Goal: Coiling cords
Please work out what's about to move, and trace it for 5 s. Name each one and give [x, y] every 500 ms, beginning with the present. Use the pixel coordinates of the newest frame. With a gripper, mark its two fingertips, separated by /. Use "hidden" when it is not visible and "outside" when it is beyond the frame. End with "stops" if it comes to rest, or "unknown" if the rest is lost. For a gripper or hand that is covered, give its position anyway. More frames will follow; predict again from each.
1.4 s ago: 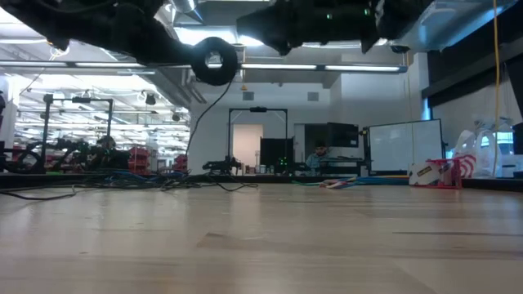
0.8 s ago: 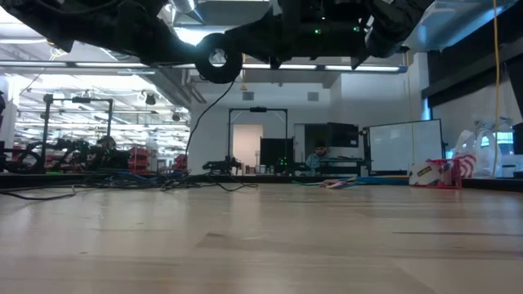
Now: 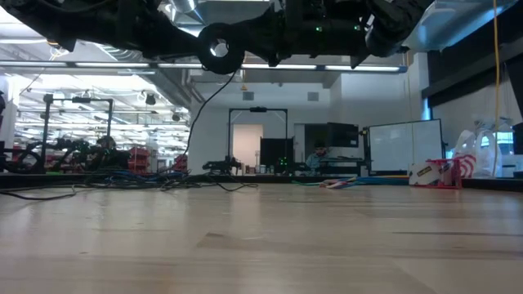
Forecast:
black spool: [221, 48] [226, 43] [231, 37] [235, 35] [237, 39] [237, 39] [236, 38] [235, 37] [237, 46] [240, 56] [239, 57]
black cord: [185, 154] [178, 152] [171, 150] [172, 151] [185, 154] [185, 154] [176, 149] [168, 143] [184, 153] [201, 164] [201, 164]
robot's left gripper: [211, 48]/[211, 48] [212, 46]/[212, 46] [202, 48]/[201, 46] [192, 76]/[190, 73] [223, 93]/[226, 91] [227, 91]/[228, 87] [226, 93]/[226, 93] [211, 62]/[211, 62] [206, 35]/[206, 35] [213, 89]/[214, 86] [237, 123]/[241, 119]
robot's right gripper: [226, 33]/[227, 40] [226, 39]/[226, 40] [229, 31]/[229, 31] [245, 22]/[245, 22] [244, 27]/[245, 27] [244, 27]/[245, 27] [244, 25]/[244, 26] [241, 24]/[241, 24] [243, 42]/[244, 42] stops

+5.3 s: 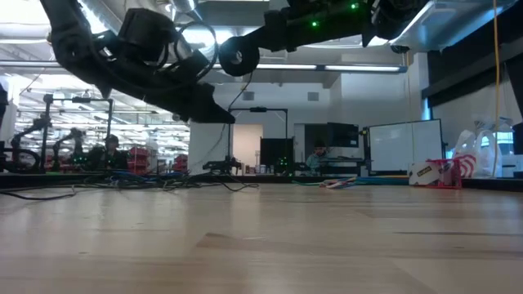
black spool: [239, 56] [231, 69] [223, 82] [216, 87] [214, 74] [213, 71] [213, 71] [213, 70] [212, 71] [210, 67] [209, 66]
black cord: [198, 163] [160, 142] [123, 122] [112, 122] [161, 145] [178, 153] [184, 156] [190, 159] [190, 158] [191, 161] [172, 151]
robot's left gripper: [234, 122]/[235, 122] [212, 80]/[212, 80] [209, 59]/[209, 59] [217, 72]/[217, 72] [221, 62]/[221, 61] [210, 71]/[210, 70] [211, 107]/[211, 107] [208, 110]/[210, 109] [205, 106]/[208, 106] [208, 121]/[208, 121] [203, 121]/[203, 122]
robot's right gripper: [243, 41]/[243, 41] [244, 47]/[244, 47] [230, 68]/[231, 68] [220, 75]/[220, 75] [222, 61]/[222, 61] [221, 60]/[222, 60] [219, 57]/[220, 57] [218, 56]/[219, 56] [218, 57]/[219, 57] [218, 57]/[219, 57] [214, 45]/[214, 45]

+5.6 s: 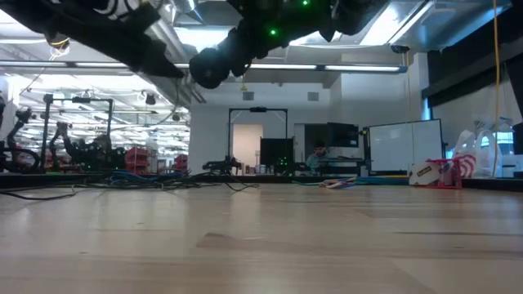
black spool: [209, 69] [211, 77] [214, 81] [214, 76] [211, 73] [211, 73] [210, 73] [210, 72] [210, 73] [209, 75] [208, 79]
black cord: [131, 127] [126, 128] [123, 125] [132, 127] [152, 140] [160, 147] [159, 146] [159, 146] [145, 139] [127, 131] [121, 128]
robot's left gripper: [183, 77]/[183, 77] [192, 68]/[192, 68] [217, 66]/[218, 66] [228, 78]/[229, 78] [223, 55]/[223, 55] [205, 94]/[206, 94] [209, 113]/[211, 116] [210, 115]/[210, 116] [202, 122]/[202, 122] [194, 100]/[194, 101] [188, 77]/[189, 77]
robot's right gripper: [217, 56]/[218, 56] [222, 70]/[222, 70] [224, 71]/[224, 71] [222, 63]/[222, 63] [221, 62]/[221, 62] [221, 63]/[221, 63] [221, 63]/[221, 63] [221, 63]/[221, 63] [215, 58]/[215, 57] [219, 64]/[219, 64] [222, 73]/[222, 73]

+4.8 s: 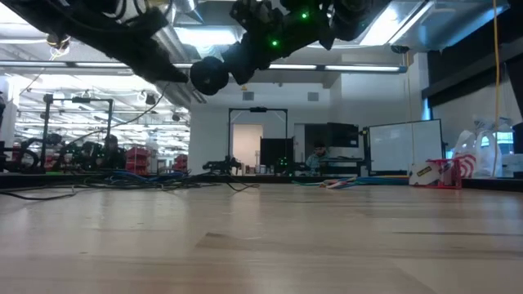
black spool: [209, 76] [210, 85] [211, 93] [207, 103] [204, 106] [204, 106] [204, 106] [205, 106] [208, 100] [215, 81] [226, 38]
black cord: [117, 126] [139, 139] [172, 154] [188, 165] [189, 170] [189, 169] [190, 169] [189, 168] [187, 162] [182, 153] [172, 145]
robot's left gripper: [187, 80]/[187, 80] [191, 87]/[191, 87] [180, 90]/[182, 94] [196, 72]/[195, 74] [202, 92]/[200, 92] [203, 93]/[203, 93] [203, 94]/[203, 94] [203, 94]/[203, 94] [204, 92]/[204, 92] [211, 77]/[211, 77] [218, 28]/[218, 28]
robot's right gripper: [222, 70]/[223, 70] [222, 75]/[222, 75] [227, 86]/[227, 86] [221, 97]/[222, 97] [215, 94]/[215, 93] [212, 90]/[213, 90] [210, 88]/[212, 88] [224, 71]/[229, 69] [231, 71]/[236, 69] [230, 71]/[235, 69] [279, 85]/[284, 81]

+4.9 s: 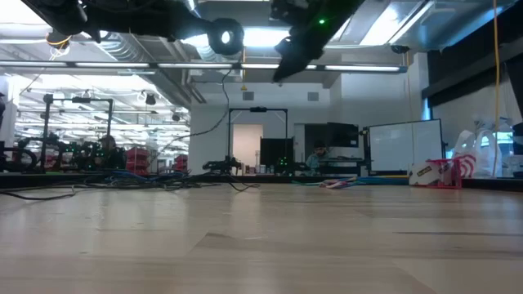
black spool: [226, 37] [227, 38] [228, 37] [228, 37] [228, 38] [228, 38] [229, 34] [231, 26] [231, 28] [229, 39] [230, 39]
black cord: [170, 144] [172, 147] [172, 148] [175, 150] [178, 150] [178, 148] [175, 142] [160, 129] [153, 125] [169, 134] [203, 143]
robot's left gripper: [218, 29]/[218, 29] [219, 31]/[219, 31] [220, 28]/[220, 28] [220, 29]/[220, 29] [220, 29]/[220, 29] [220, 29]/[220, 29] [220, 28]/[220, 28] [222, 11]/[222, 11] [221, 24]/[221, 24] [222, 33]/[222, 33] [223, 30]/[223, 30]
robot's right gripper: [273, 80]/[278, 75] [263, 96]/[271, 96] [243, 65]/[251, 71] [212, 92]/[223, 93] [221, 93]/[233, 92] [221, 105]/[222, 105] [215, 87]/[216, 87] [218, 79]/[218, 78] [201, 38]/[202, 38] [228, 20]/[228, 20] [256, 17]/[256, 16]

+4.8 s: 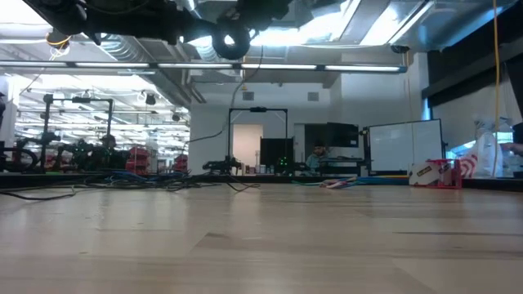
black spool: [230, 40] [229, 38] [228, 37] [228, 36] [227, 35] [227, 36] [227, 36] [226, 37] [220, 20] [215, 21] [213, 19]
black cord: [190, 141] [224, 144] [251, 147] [248, 147] [247, 146] [247, 143] [247, 143] [249, 145] [253, 136] [237, 136] [243, 136]
robot's left gripper: [223, 31]/[223, 31] [224, 24]/[224, 24] [224, 20]/[224, 20] [224, 20]/[224, 20] [224, 19]/[224, 19] [224, 21]/[224, 21] [224, 20]/[224, 20] [224, 21]/[224, 21] [222, 2]/[222, 2] stops
robot's right gripper: [248, 25]/[248, 24] [270, 32]/[271, 32] [251, 54]/[252, 54] [243, 57]/[252, 54] [247, 42]/[256, 37] [252, 43]/[261, 43] [256, 49]/[260, 50] [273, 40]/[273, 40] [249, 70]/[249, 70] [230, 66]/[231, 66] [219, 72]/[222, 73]

